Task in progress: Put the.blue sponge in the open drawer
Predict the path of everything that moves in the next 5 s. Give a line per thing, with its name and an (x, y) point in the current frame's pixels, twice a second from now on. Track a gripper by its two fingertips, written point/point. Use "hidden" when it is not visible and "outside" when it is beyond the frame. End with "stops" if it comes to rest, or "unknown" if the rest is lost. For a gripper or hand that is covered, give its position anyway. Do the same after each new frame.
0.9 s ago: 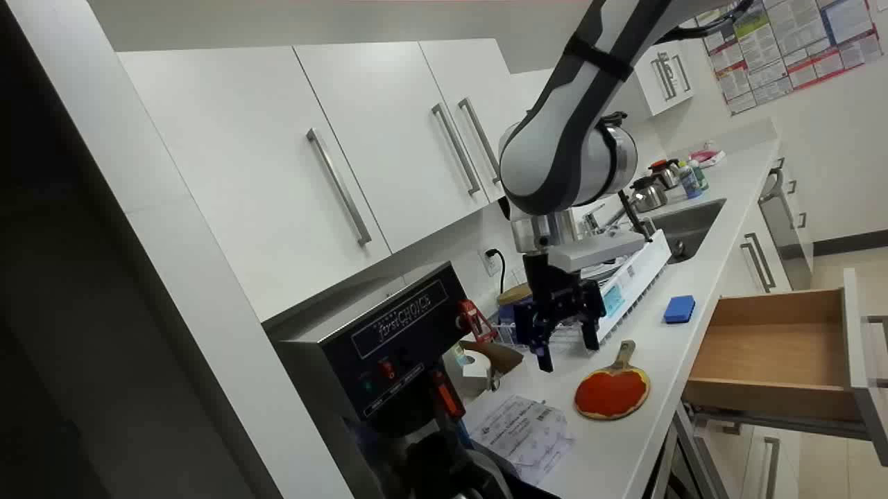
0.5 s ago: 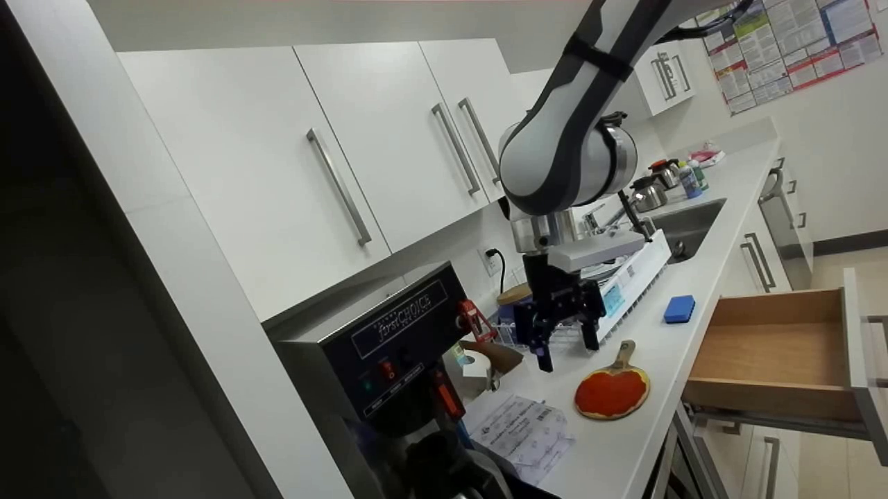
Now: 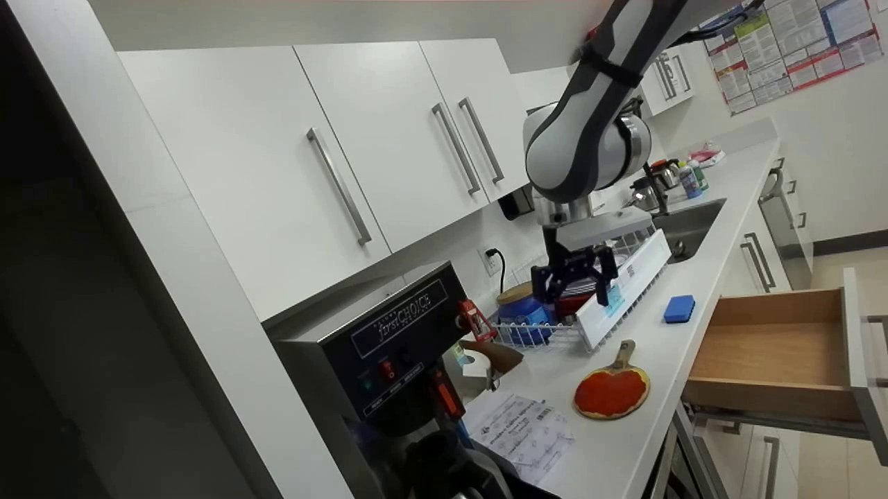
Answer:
blue sponge: (679, 309) (679, 309) (679, 309) (679, 309) (679, 309) (679, 309) (679, 309) (684, 304) (690, 299) (738, 306) (776, 335)
gripper: (600, 307)/(559, 323) (645, 261)/(604, 275) (686, 267)/(644, 276) (689, 270)/(647, 279) (688, 278)/(649, 284) (689, 291)/(652, 294) (692, 297)/(657, 299) (685, 302)/(663, 303) (703, 290)/(681, 292) (754, 294)/(729, 297) (791, 323)/(762, 322)

